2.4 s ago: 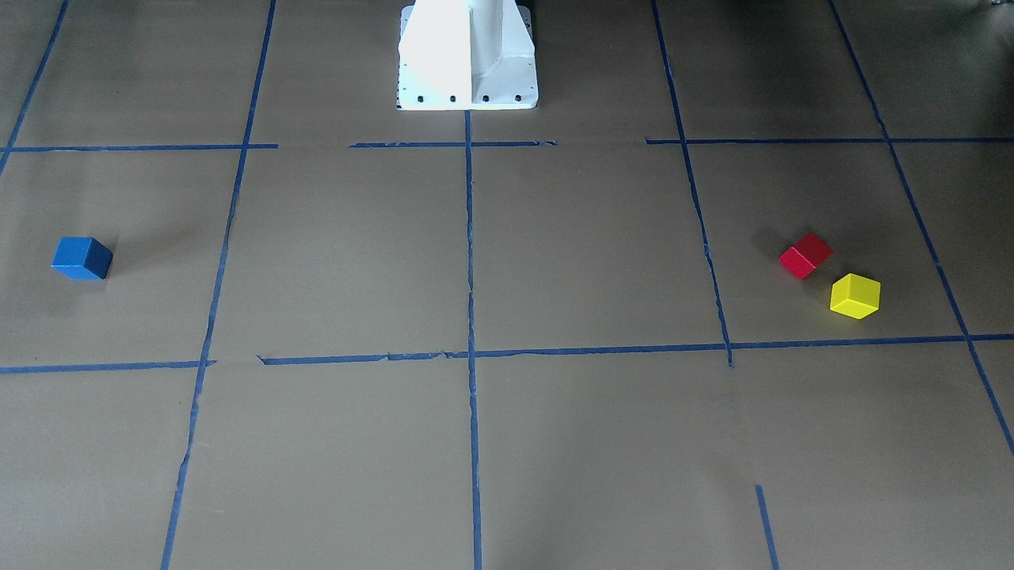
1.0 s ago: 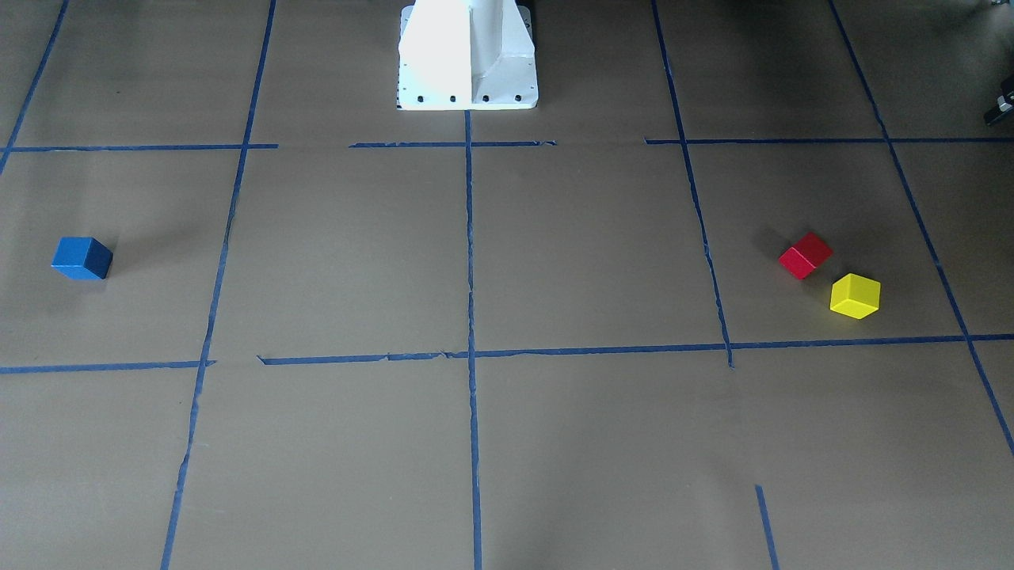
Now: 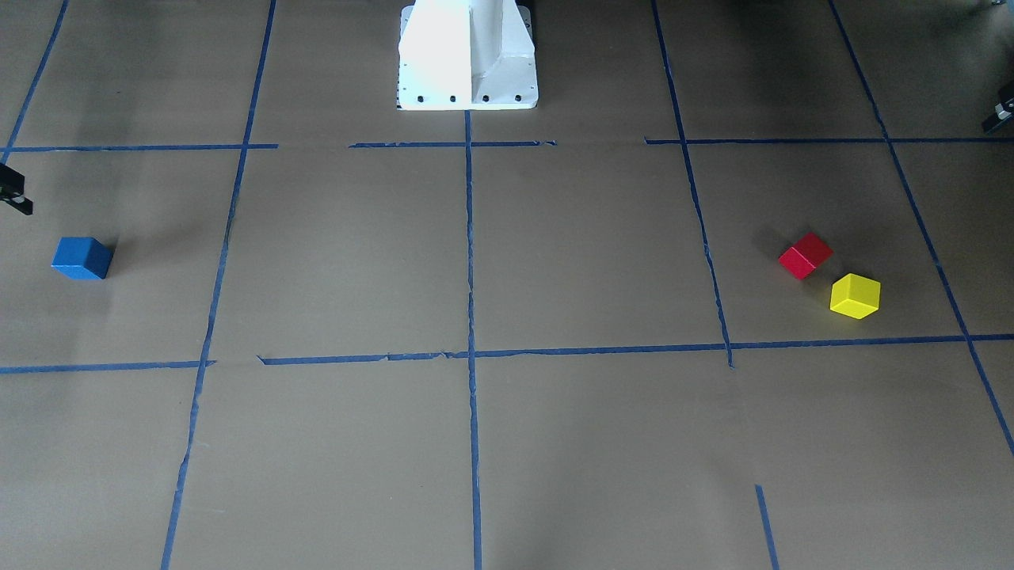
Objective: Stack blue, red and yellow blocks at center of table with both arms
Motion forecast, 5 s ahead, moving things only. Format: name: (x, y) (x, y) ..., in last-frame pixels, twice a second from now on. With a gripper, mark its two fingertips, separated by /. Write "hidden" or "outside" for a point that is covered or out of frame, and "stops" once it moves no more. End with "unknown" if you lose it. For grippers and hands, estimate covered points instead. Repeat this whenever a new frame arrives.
blue block: (82, 258) (82, 258) (87, 257) (102, 255) (117, 253) (221, 244) (368, 234) (433, 241) (465, 243) stops
robot's right gripper: (25, 211)/outside (83, 227)/(26, 237) (91, 240)/(37, 246) (100, 250)/(47, 256) (103, 251)/(70, 255) (217, 242)/(186, 245) (402, 228)/(370, 226) (476, 241)/(444, 238) (481, 239)/(450, 237) (482, 235)/(451, 235) (493, 230)/(442, 232)

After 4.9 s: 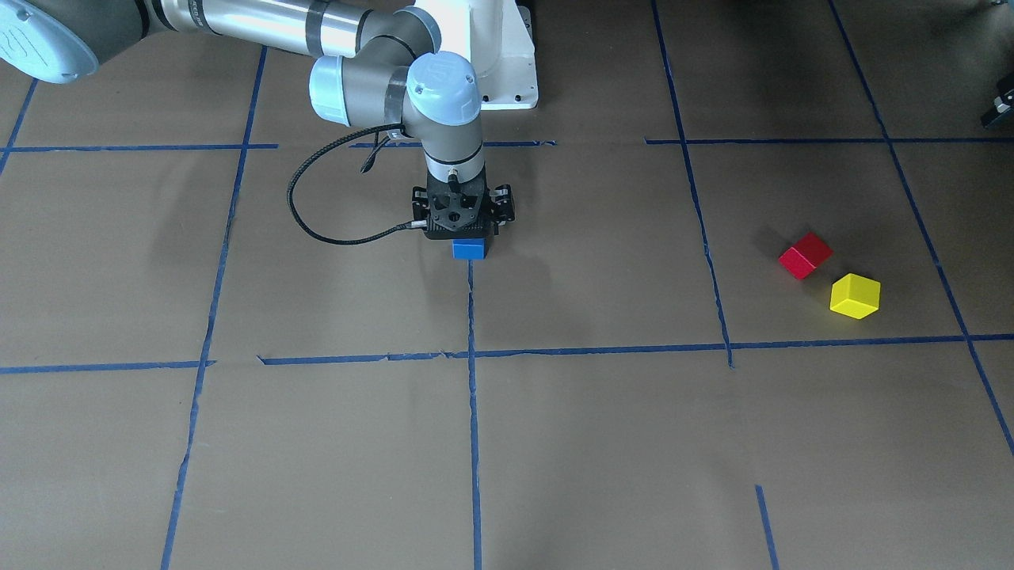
red block: (805, 255) (805, 255) (805, 255) (805, 255) (805, 255) (805, 255) (805, 256) (805, 256) (709, 244) (595, 230) (517, 220)
robot's left gripper: outside/(988, 124) outside/(969, 139) (935, 198)/(882, 178) (865, 214)/(815, 219) (850, 233)/(806, 249) (844, 241)/(806, 265) (827, 238)/(790, 262) (818, 244)/(786, 264) (753, 260)/(727, 269) (604, 240)/(573, 242) (506, 206)/(473, 205)
robot's right gripper: (491, 231)/(442, 232) (479, 213)/(422, 218) (411, 196)/(353, 201) (397, 197)/(340, 201) (400, 193)/(344, 198) (400, 193)/(344, 197) (401, 192)/(345, 197) (401, 191)/(345, 195) (392, 188)/(335, 193) (325, 190)/(266, 194) (233, 200)/(169, 204)

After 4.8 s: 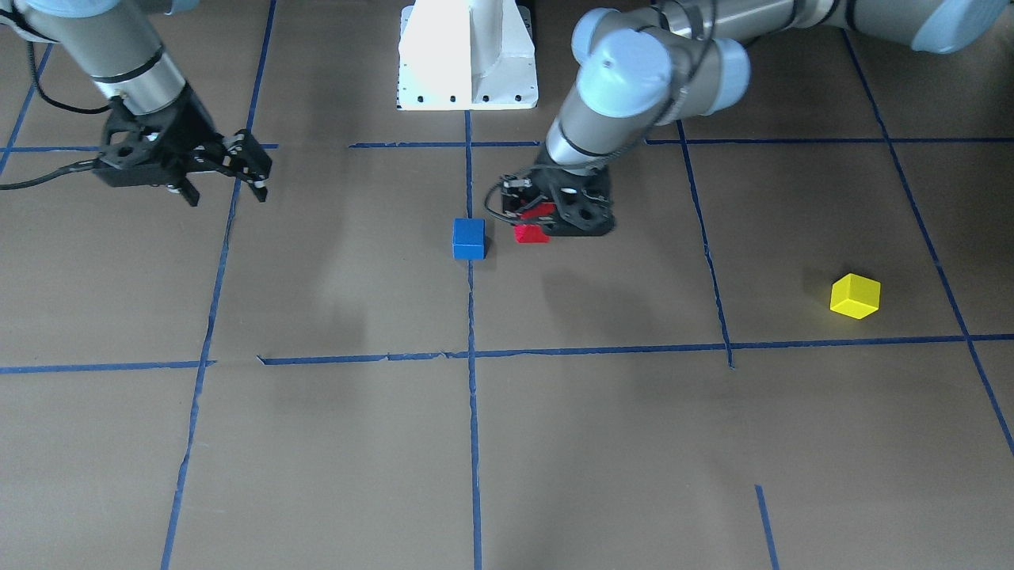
red block: (534, 222) (498, 217) (461, 212) (463, 217) (466, 222) stops
robot's left gripper: (549, 224)/(516, 224) (480, 198)/(447, 198) (475, 213)/(442, 213) (480, 222)/(447, 223) (483, 227)/(451, 228) (485, 229)/(453, 230) (486, 229)/(453, 230) (488, 228)/(451, 229) (489, 224)/(442, 224) (516, 224)/(459, 223) (661, 259)/(601, 252)
robot's right gripper: (266, 197)/(204, 201) (218, 202)/(154, 205) stops

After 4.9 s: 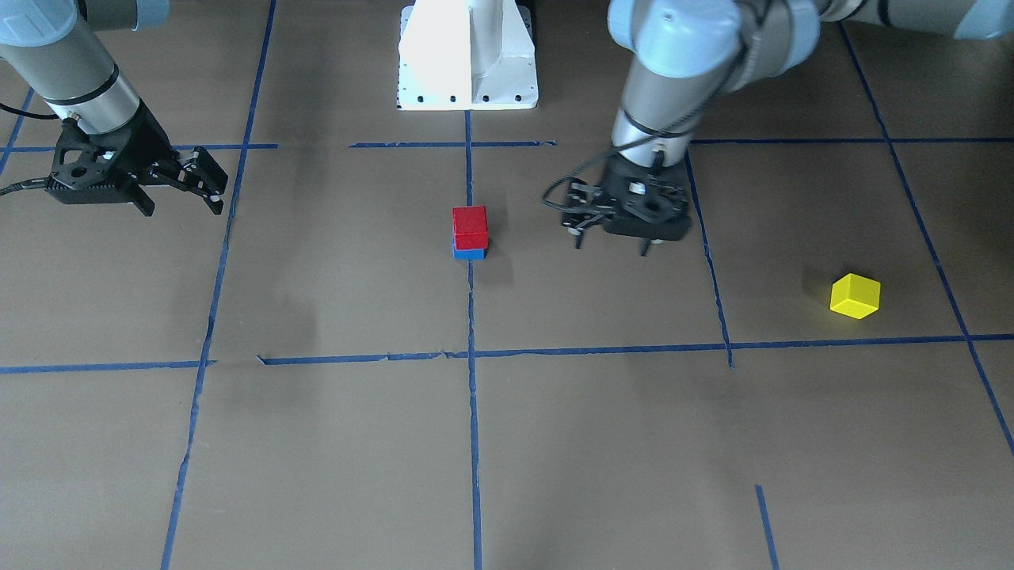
yellow block: (856, 296) (856, 296) (856, 296) (856, 296) (856, 296) (856, 296) (839, 292) (761, 271) (682, 251) (596, 222) (501, 184)
robot's left gripper: (638, 253)/(579, 247) (820, 299)/(757, 281) (882, 320)/(823, 299) (892, 303)/(838, 288) (895, 294)/(841, 284) (892, 298)/(838, 287) (882, 305)/(839, 294) (866, 307)/(835, 299) (751, 275)/(719, 271) (585, 216)/(551, 218) (504, 181)/(468, 183)
robot's right gripper: (216, 210)/(153, 212) (217, 208)/(153, 210) (218, 207)/(155, 209) (218, 206)/(155, 208) (219, 206)/(155, 208) (219, 204)/(156, 206) (219, 204)/(156, 206) (221, 203)/(158, 206) (211, 197)/(147, 200) (175, 199)/(110, 201) (143, 197)/(76, 199)

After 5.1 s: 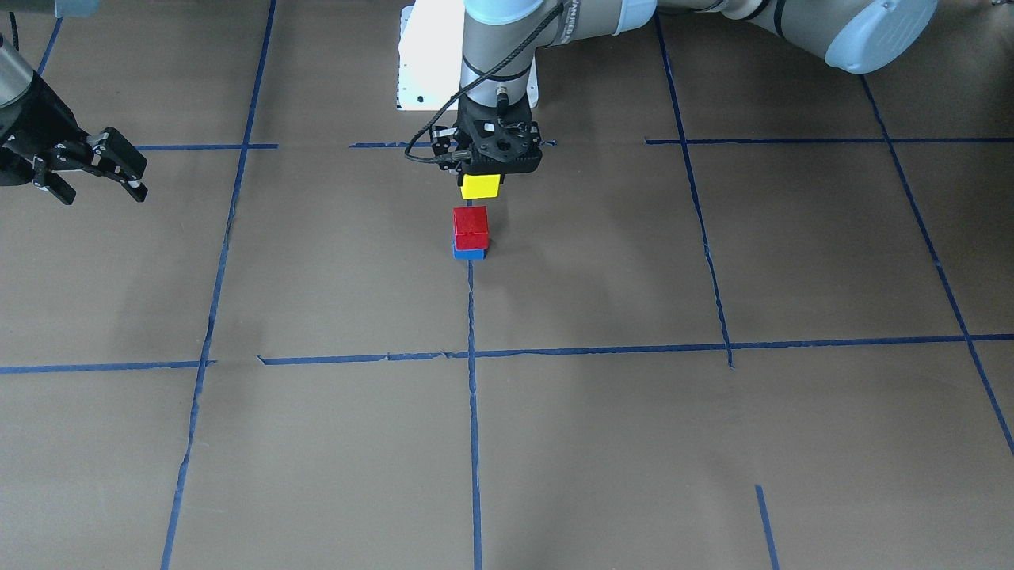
yellow block: (480, 176) (472, 192) (469, 199) (470, 203) stops
robot's left gripper: (497, 182)/(462, 184) (488, 199)/(453, 203) (484, 206)/(449, 210) (485, 208)/(450, 212) (487, 213)/(452, 217) (491, 212)/(449, 217) (497, 203)/(437, 209) (585, 169)/(524, 167) (728, 142)/(665, 135) (884, 136)/(817, 120) outside/(985, 136)
robot's right gripper: (140, 196)/(74, 199) (139, 196)/(72, 199) (139, 197)/(72, 200) (139, 199)/(73, 201) (139, 200)/(72, 202) (139, 201)/(72, 203) (139, 202)/(73, 204) (108, 201)/(39, 205) (21, 175)/outside outside outside

